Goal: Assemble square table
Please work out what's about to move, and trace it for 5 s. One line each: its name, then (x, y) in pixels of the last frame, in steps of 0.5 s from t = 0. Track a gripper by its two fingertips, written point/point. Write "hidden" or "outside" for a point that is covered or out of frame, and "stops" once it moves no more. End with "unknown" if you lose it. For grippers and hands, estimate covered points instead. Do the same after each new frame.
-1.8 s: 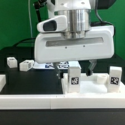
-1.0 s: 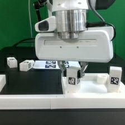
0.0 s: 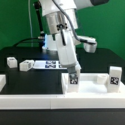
gripper: (73, 75)/(73, 78) (71, 75)/(78, 79) (67, 76)/(88, 77) (64, 76)/(85, 76) (67, 76)/(78, 76) (66, 76)/(77, 76) (65, 69)/(86, 69) (68, 65)/(92, 65) (70, 63)/(91, 64) (75, 66)/(93, 68) (75, 65)/(88, 68)

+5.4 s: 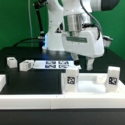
white square tabletop: (91, 86) (91, 86) (91, 86) (91, 86) (91, 86) (90, 86) (87, 85) (84, 84) (80, 83) (79, 81) (81, 79)
white tagged table leg: (72, 80) (72, 80) (72, 80) (73, 80) (74, 80) (74, 80) (74, 80) (74, 79) (80, 78) (95, 75) (102, 71)
white tagged table leg: (113, 80) (113, 80) (113, 80) (114, 79) (114, 79) (114, 79) (111, 77) (109, 75) (104, 72) (97, 66) (88, 63)
gripper: (78, 66)/(88, 69) (77, 68)/(83, 72) (81, 75)/(86, 81) (83, 76)/(87, 80) (83, 78)/(84, 78) (83, 78)/(84, 78) (78, 77)/(79, 78) (70, 76)/(71, 77) (59, 76)/(61, 76) (56, 77)/(58, 77) (56, 78)/(57, 78)

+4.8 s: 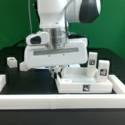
white square tabletop: (83, 80) (76, 78) (65, 77) (60, 77) (68, 80) (76, 82) (85, 84) (91, 85) stops
white tagged table leg: (103, 72) (99, 68) (87, 64) (80, 64) (85, 65) (90, 67) hidden hidden hidden hidden hidden
white tagged table leg: (92, 64) (81, 62) (65, 61) hidden hidden hidden (65, 68) (69, 68) stops
gripper: (56, 78)/(58, 78) (54, 79)/(56, 79) (52, 81)/(53, 80) (56, 82)/(57, 81) (59, 84)/(59, 84) (81, 91)/(80, 90) (85, 92)/(84, 91) (94, 93)/(94, 92) (94, 93)/(93, 92) (94, 93)/(90, 88) (95, 94)/(89, 86)

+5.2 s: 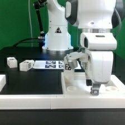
gripper: (95, 94)/(89, 86) (78, 74)/(76, 68) (64, 58)/(71, 55) (42, 57)/(57, 54) (23, 53)/(44, 52) (16, 55)/(38, 54) (8, 56)/(26, 55) (22, 57)/(38, 56) (26, 58)/(42, 56) (28, 57)/(42, 57) (22, 59)/(36, 58)

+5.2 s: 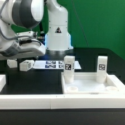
white tagged table leg: (27, 65) (27, 65) (27, 65) (28, 65) (29, 60) (32, 50) (35, 45) (37, 39) (48, 35) (68, 35) (85, 42)
gripper: (20, 60)/(34, 59) (20, 63)/(34, 62) (21, 66)/(35, 65) (24, 65)/(31, 65) (24, 65)/(31, 64) (30, 46)/(37, 45) (31, 46)/(38, 45) (36, 36)/(44, 34) (40, 35)/(49, 34) (73, 32)/(84, 31) (74, 39)/(84, 39)

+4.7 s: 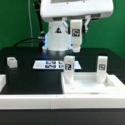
white tagged table leg: (76, 36) (91, 46) (111, 58) (111, 62) (114, 67) (113, 71) (114, 74) (113, 76) (111, 76) stops
gripper: (72, 33)/(82, 32) (90, 43)/(101, 43) (106, 55)/(117, 55) (107, 60)/(118, 60) (109, 62)/(120, 62) (109, 70)/(119, 70) (110, 71)/(120, 71) (109, 72)/(119, 73) (103, 72)/outside (102, 72)/outside (104, 69)/outside

